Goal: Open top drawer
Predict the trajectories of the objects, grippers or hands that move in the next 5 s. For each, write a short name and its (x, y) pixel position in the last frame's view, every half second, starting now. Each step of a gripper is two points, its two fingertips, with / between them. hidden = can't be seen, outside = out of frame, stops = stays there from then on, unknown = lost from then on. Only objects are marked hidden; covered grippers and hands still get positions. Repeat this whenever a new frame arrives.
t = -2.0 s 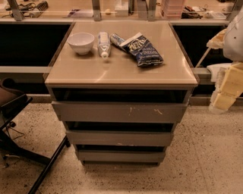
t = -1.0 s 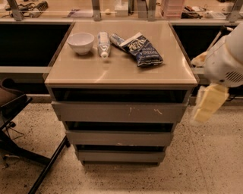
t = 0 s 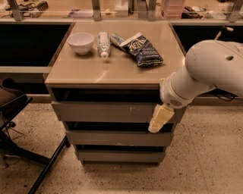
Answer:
robot gripper: (152, 130)/(160, 81) (152, 134)/(159, 87) (151, 146)/(156, 103) (147, 152)/(155, 111) (150, 147)/(157, 106) (150, 142)/(158, 100) (151, 136)/(159, 94) (143, 134)/(151, 96) (141, 130)/(150, 94) (139, 126)/(148, 93) (138, 125)/(148, 92)

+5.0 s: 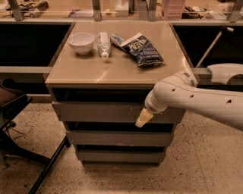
gray top drawer: (120, 103) (120, 103) (120, 103) (120, 103) (120, 104) (120, 105) (120, 106) (120, 107) (119, 108) (119, 111) (119, 112)
robot gripper: (138, 125)/(148, 92) (140, 130)/(149, 96) (142, 132)/(150, 99) (144, 125)/(148, 104) (147, 120)/(148, 108) (148, 119)/(149, 110) (149, 121)/(150, 111) (149, 121)/(150, 112) (149, 123)/(150, 113) (150, 127)/(152, 117) (151, 129)/(153, 119)

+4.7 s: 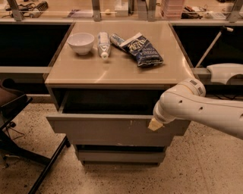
gray top drawer: (119, 111) (119, 113) (119, 114) (119, 115) (119, 116) (119, 117) (119, 118) (119, 119) (119, 120) stops
robot gripper: (150, 128)/(152, 117) (152, 130)/(154, 120) (153, 132)/(155, 122) (154, 134)/(156, 123) (155, 135)/(158, 125) (157, 138)/(159, 127) (157, 139)/(160, 128) (158, 140)/(161, 129) (159, 142)/(162, 130) (161, 144)/(164, 132) (162, 145)/(165, 133)

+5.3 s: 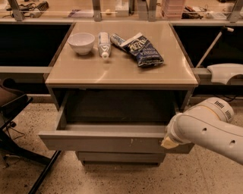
gray top drawer: (119, 122) (119, 123) (118, 123) (118, 123) (118, 124) (118, 125) (118, 127) (118, 128) (118, 128) stops
robot gripper: (162, 145)/(166, 133) (165, 146)/(168, 135) (168, 147)/(170, 136) (168, 147)/(171, 136) (170, 149)/(173, 138) (172, 150)/(174, 139) (174, 153)/(176, 141) (175, 155)/(177, 143) (176, 156)/(178, 144) (177, 157)/(179, 144) (179, 160)/(181, 146)

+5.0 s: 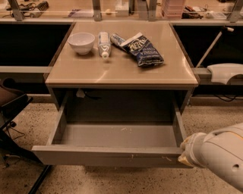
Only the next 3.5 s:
robot gripper: (179, 160)/(181, 146) (180, 161)/(182, 147) (182, 163)/(184, 149) (183, 165)/(186, 150) (185, 166)/(187, 152) (185, 166)/(187, 152) (185, 166)/(188, 152) (185, 176)/(197, 138)

